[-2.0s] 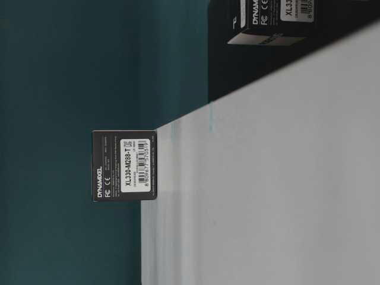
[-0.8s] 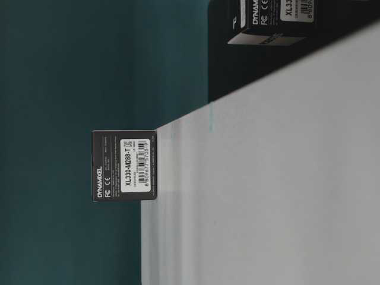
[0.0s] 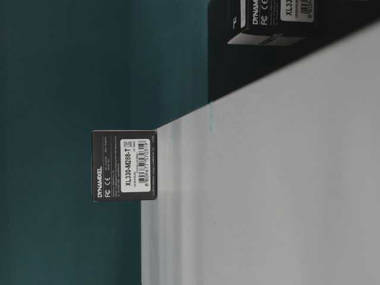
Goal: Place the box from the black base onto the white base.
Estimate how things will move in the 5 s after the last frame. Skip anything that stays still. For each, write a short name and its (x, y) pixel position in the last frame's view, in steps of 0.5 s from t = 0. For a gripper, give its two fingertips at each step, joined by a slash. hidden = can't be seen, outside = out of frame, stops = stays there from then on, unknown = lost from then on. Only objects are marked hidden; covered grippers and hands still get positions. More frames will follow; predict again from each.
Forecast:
black Dynamixel box: (273, 7) (273, 7) (273, 7) (273, 7) (273, 7) (272, 8) (270, 10) (266, 12) (156, 38) (106, 78) (87, 125)
black robot gripper: outside outside outside (288, 0)/(248, 13) (304, 0)/(253, 6) (307, 0)/(257, 4) (299, 0)/(259, 3) (290, 0)/(260, 3) (183, 23)/(164, 36) (134, 69)/(122, 77) (115, 119)/(107, 118)

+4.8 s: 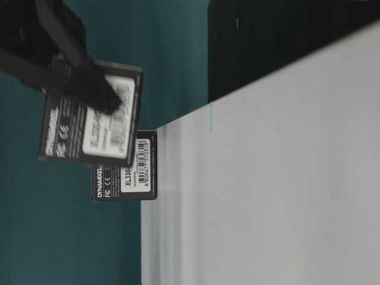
black Dynamixel box: (91, 113) (80, 142) (115, 167) (125, 174) (126, 177) stops
black robot gripper: (120, 108)/(111, 109) (107, 136)/(101, 132) (141, 160)/(131, 152) (153, 169)/(141, 159) (163, 161)/(137, 144) (141, 127)/(114, 113) (102, 87)/(89, 87) outside outside outside outside

